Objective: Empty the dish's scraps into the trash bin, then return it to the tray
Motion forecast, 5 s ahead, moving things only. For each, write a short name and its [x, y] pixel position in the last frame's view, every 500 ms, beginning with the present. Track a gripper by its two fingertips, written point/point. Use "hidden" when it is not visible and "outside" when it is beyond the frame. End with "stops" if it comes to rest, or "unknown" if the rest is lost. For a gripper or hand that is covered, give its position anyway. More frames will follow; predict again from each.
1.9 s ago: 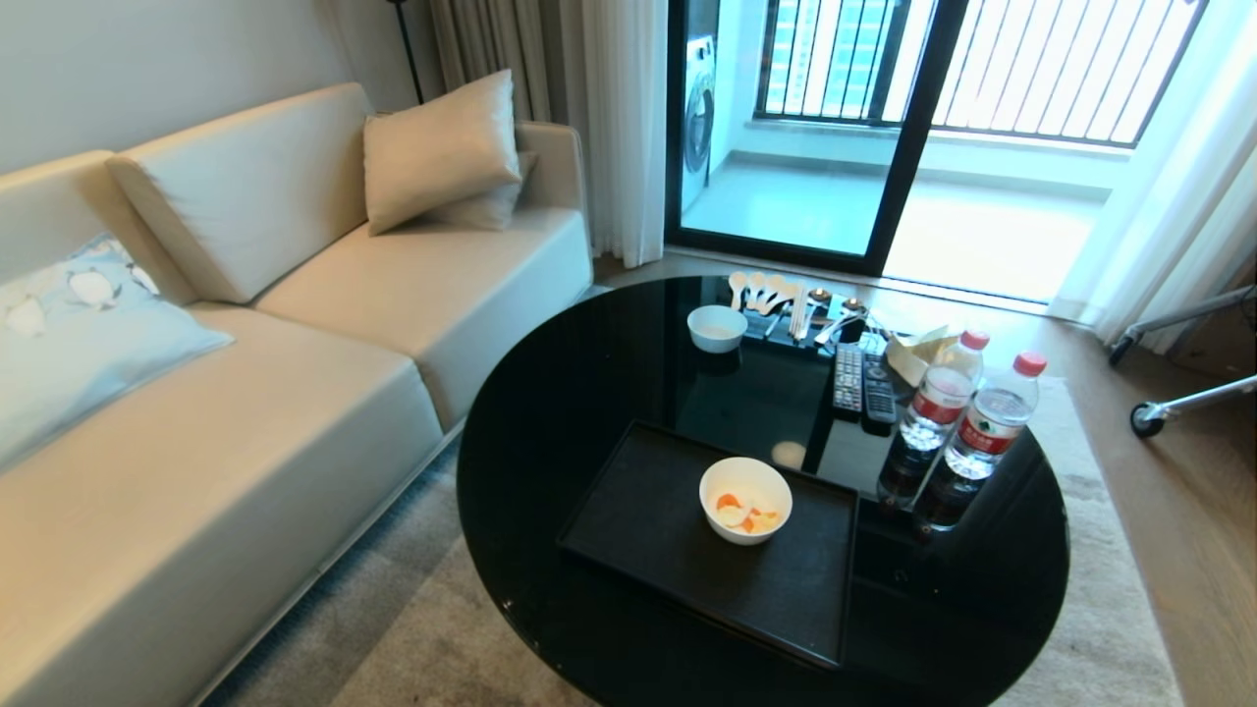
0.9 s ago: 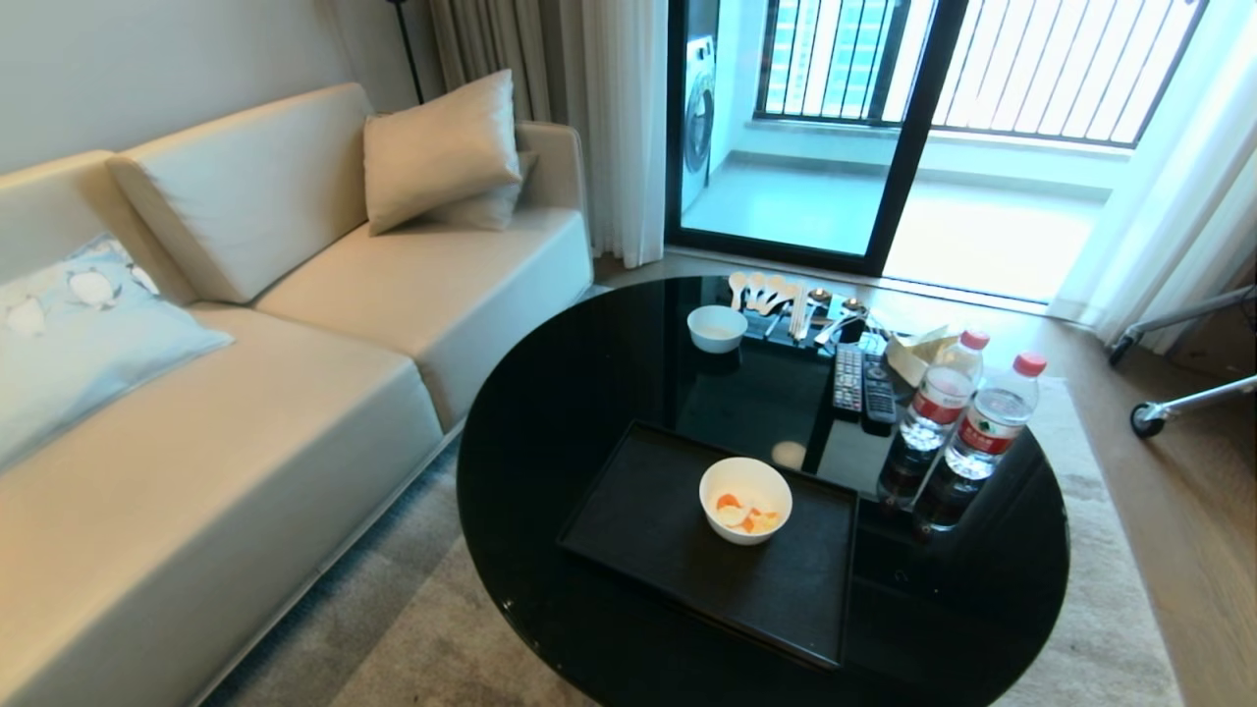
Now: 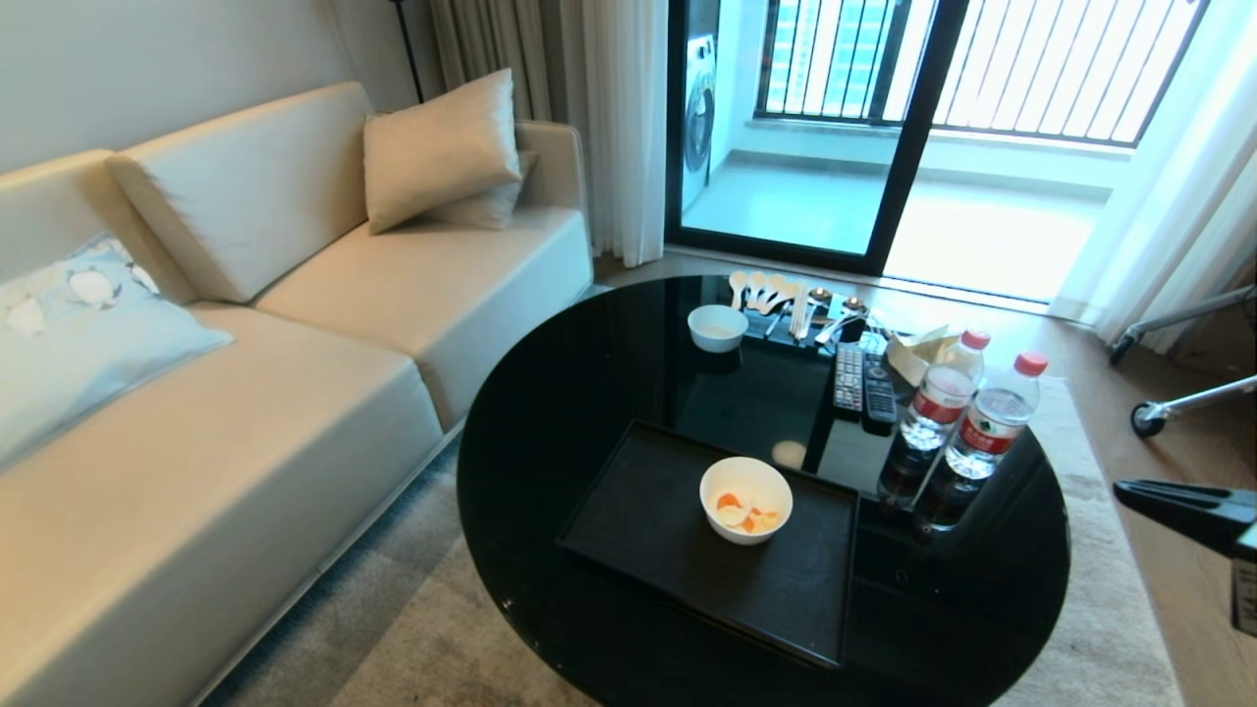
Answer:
robot's right gripper: [1109, 487]/[1111, 486] [923, 482]/[925, 482] [819, 467]/[820, 467] [766, 484]/[781, 486] [773, 477]/[830, 488] [767, 481]/[838, 495] [757, 493]/[831, 507] [756, 494]/[830, 509] [756, 502]/[829, 516] [778, 510]/[804, 515] [791, 512]/[794, 513]

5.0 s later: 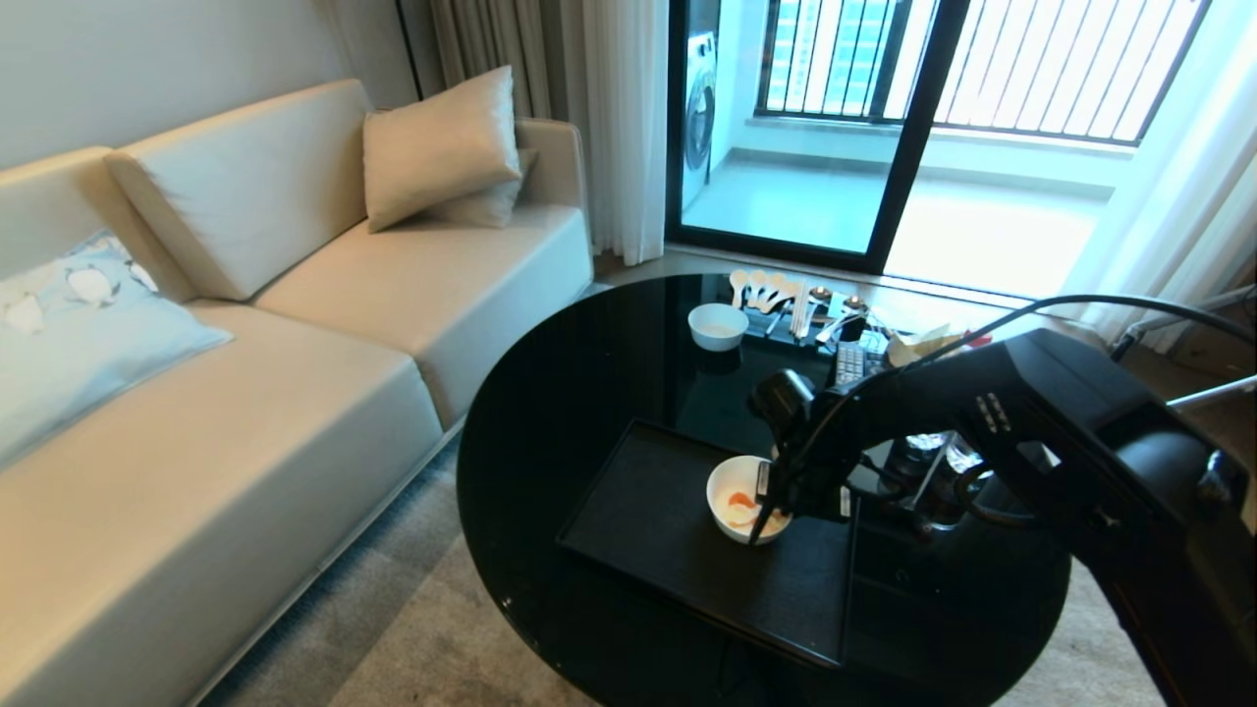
white bowl with food scraps: [752, 501] [783, 490] [813, 480] [900, 496] [1035, 561] [1114, 630] [1111, 666] [1092, 678] [1098, 686] stops
robot's right gripper: [791, 512]/[794, 513] [810, 503]/[813, 503] [848, 490]/[851, 491] [944, 513]/[947, 514] [1098, 585]/[1103, 587] [1192, 684]/[1197, 687] outside outside outside stops

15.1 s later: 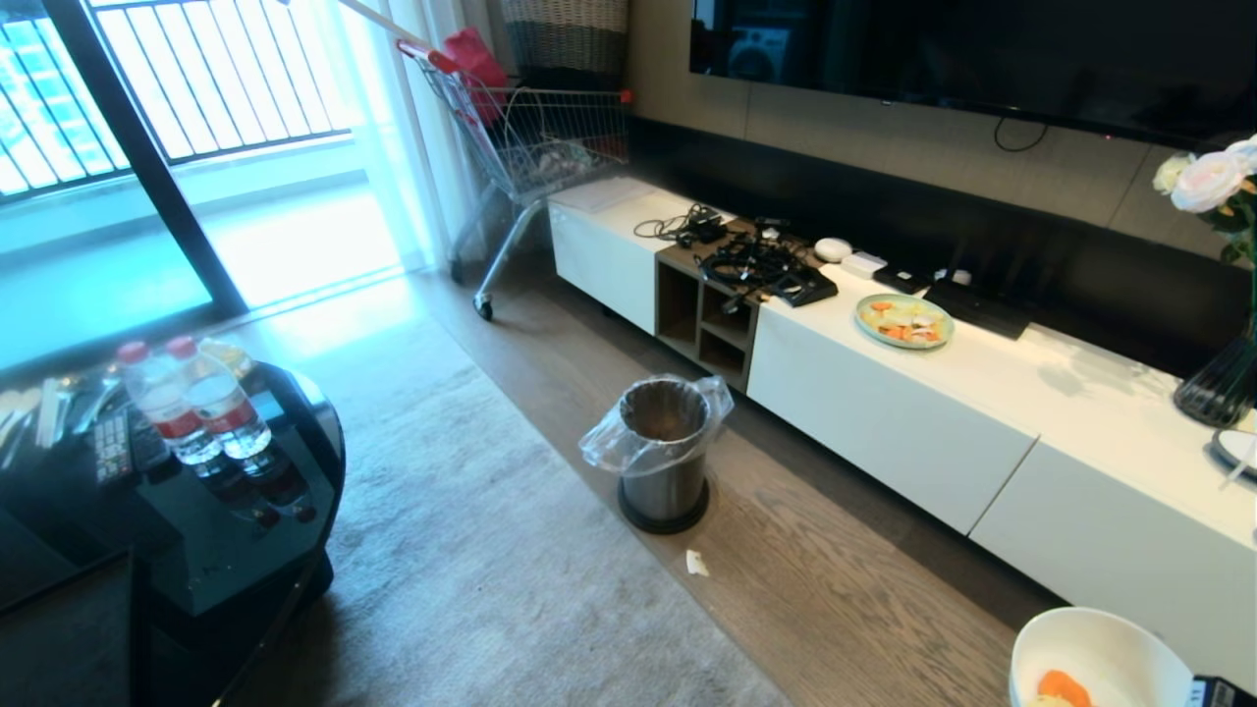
white bowl with food scraps: [1104, 691] [1104, 693] [1102, 693] [1102, 693] [1102, 693] [1099, 673] [1096, 651] [1089, 617] [1080, 584] [1073, 566] [1069, 555]
robot's right gripper: outside outside outside outside outside outside outside [1140, 646]/[1145, 649] [1128, 604]/[1133, 606] [1120, 581]/[1124, 583] [1114, 569]/[1118, 571]

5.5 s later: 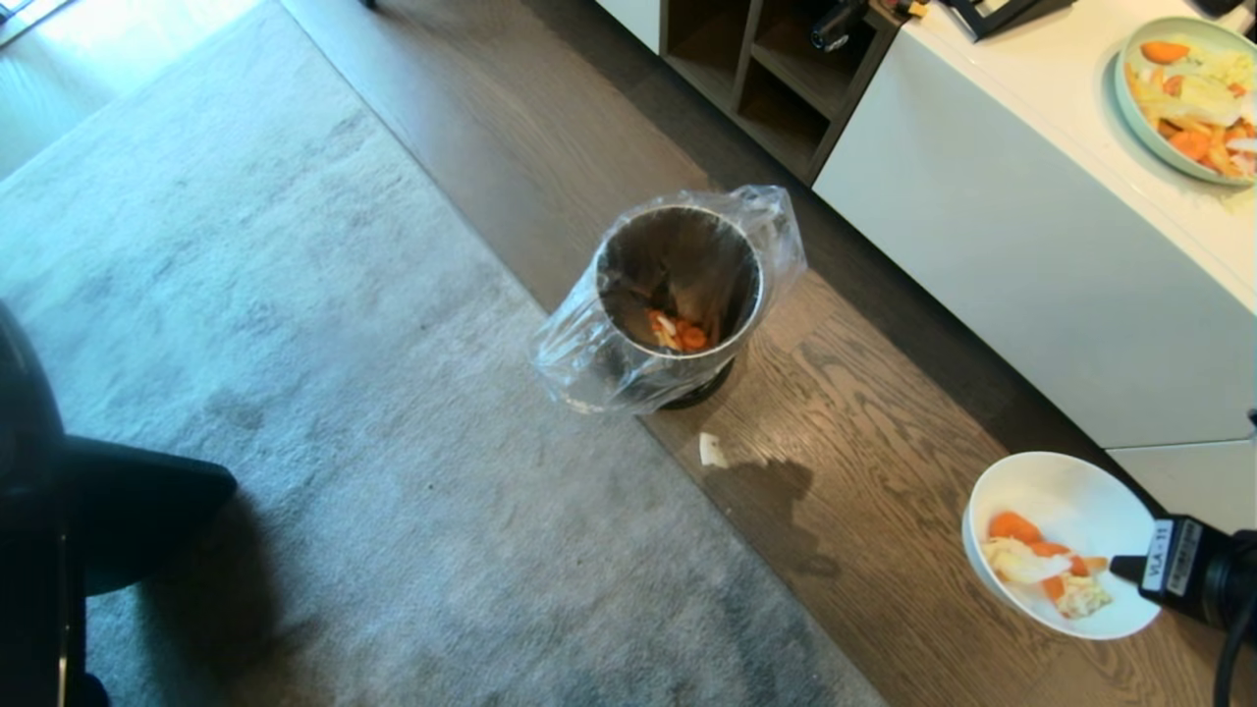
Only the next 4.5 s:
white bowl with food scraps: [1065, 544] [1032, 486] [1000, 428] [955, 354] [884, 267] [810, 230] [766, 191] [738, 173] [719, 159] [704, 148]
robot's right gripper: [1111, 566]/[1116, 568] [1086, 518]/[1090, 520] [1057, 463]/[1061, 465] [1004, 367]/[1008, 368] [921, 269]/[924, 270] [848, 229]/[851, 229] [807, 172]/[811, 171] [793, 130]/[796, 129] [763, 125]/[767, 123] [750, 102]/[754, 100]

